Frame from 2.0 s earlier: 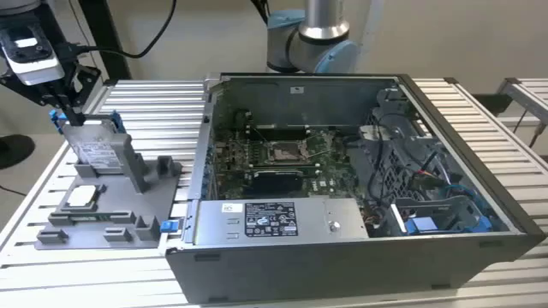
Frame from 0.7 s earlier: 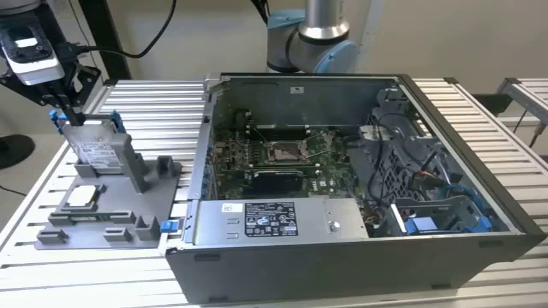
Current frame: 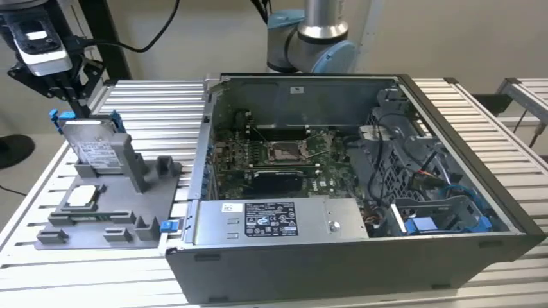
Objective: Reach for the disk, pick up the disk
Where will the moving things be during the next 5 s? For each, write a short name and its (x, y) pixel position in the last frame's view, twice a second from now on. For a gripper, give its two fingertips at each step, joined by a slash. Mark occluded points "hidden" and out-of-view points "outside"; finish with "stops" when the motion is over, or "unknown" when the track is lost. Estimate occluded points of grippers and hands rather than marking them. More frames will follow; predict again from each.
gripper: (86, 117)/(86, 117) (84, 111)/(84, 111) (74, 109)/(74, 109) (67, 108)/(67, 108) stops

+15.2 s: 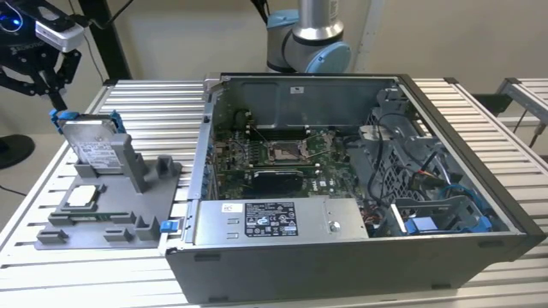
gripper: (61, 108)/(61, 108) (60, 109)/(60, 109) (60, 109)/(60, 109) (61, 109)/(61, 109) (62, 110)/(62, 110) (64, 110)/(64, 110) (66, 110)/(66, 110) (67, 110)/(67, 110) (67, 110)/(67, 110) (67, 110)/(67, 110) (76, 90)/(49, 121)

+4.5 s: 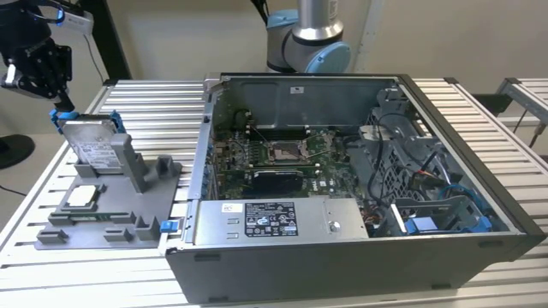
gripper: (67, 110)/(67, 110) (76, 90)/(49, 121) (76, 90)/(49, 121) (76, 90)/(50, 122) (77, 92)/(52, 124) (77, 93)/(53, 124) (77, 93)/(53, 124) (78, 94)/(53, 126) (79, 96)/(55, 128) (81, 99)/(57, 130) (82, 101)/(58, 133)

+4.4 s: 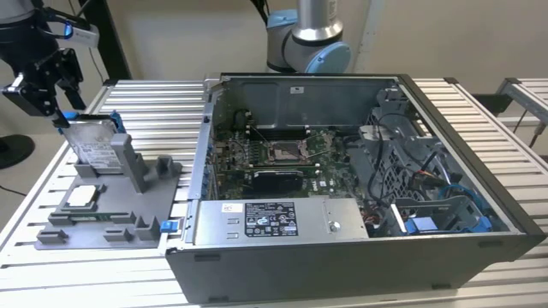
gripper: (80, 98)/(56, 130) (82, 100)/(58, 132) (83, 103)/(59, 134) (84, 105)/(61, 137) (86, 109)/(63, 141) (87, 112)/(66, 144) (89, 116)/(68, 148) (91, 120)/(70, 152) (93, 123)/(73, 155) (93, 124)/(73, 156) (87, 144)/(87, 144)

